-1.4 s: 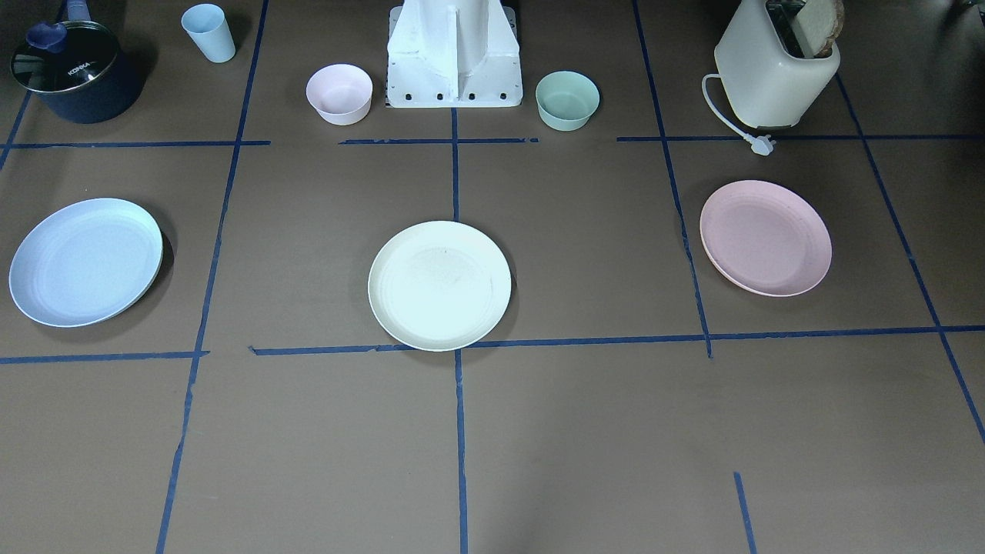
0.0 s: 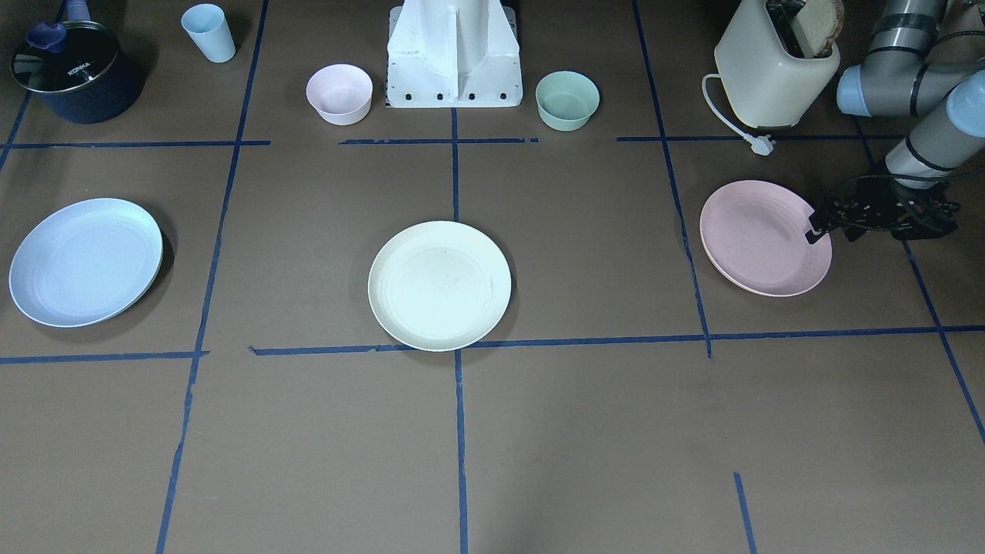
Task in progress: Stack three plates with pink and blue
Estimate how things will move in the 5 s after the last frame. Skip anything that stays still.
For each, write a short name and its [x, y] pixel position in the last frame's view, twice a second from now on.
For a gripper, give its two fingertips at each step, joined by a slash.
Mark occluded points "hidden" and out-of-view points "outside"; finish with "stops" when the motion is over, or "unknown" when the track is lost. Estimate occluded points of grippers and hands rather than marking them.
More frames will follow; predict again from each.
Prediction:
pink plate: [765, 237] [757, 240] [689, 250] [581, 263] [473, 276] [447, 280] [440, 283] stops
robot's left gripper: [844, 239]/[806, 241] [818, 241]/[811, 241] [773, 237]/[771, 237] [629, 260]/[626, 261] [522, 256]/[519, 257] [531, 259]/[512, 261] [686, 238]/[633, 235] [909, 182]/[848, 171] outside/[978, 128] outside outside
robot's right gripper: outside outside outside outside outside outside outside outside outside outside [5, 226]/outside

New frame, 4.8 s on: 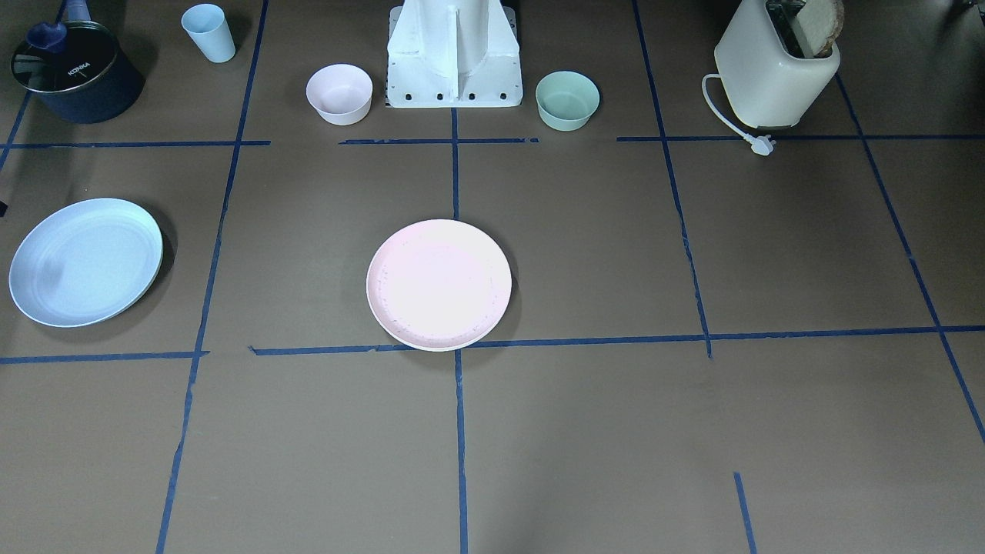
light blue plate: [86, 262] [86, 262] [100, 260] [122, 259] [151, 257] [246, 255] [342, 253] [436, 251] [436, 268] [436, 279] [438, 281]
robot's right gripper: outside [24, 246]/outside [38, 257]/[1, 261] [29, 259]/[21, 259] [70, 255]/[66, 256] [216, 243]/[213, 243] [348, 231]/[346, 231] [364, 240]/[362, 240] [354, 254]/[350, 254] [296, 268]/[250, 271] [23, 269]/outside

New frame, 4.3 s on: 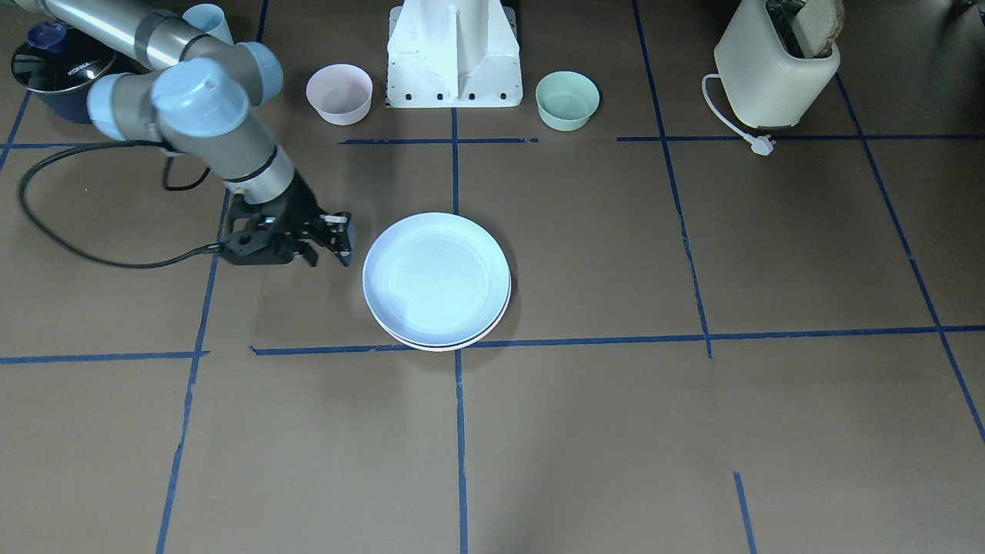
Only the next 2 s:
robot's right gripper: [335, 261]/[307, 262] [132, 279]/[66, 292] outside outside outside

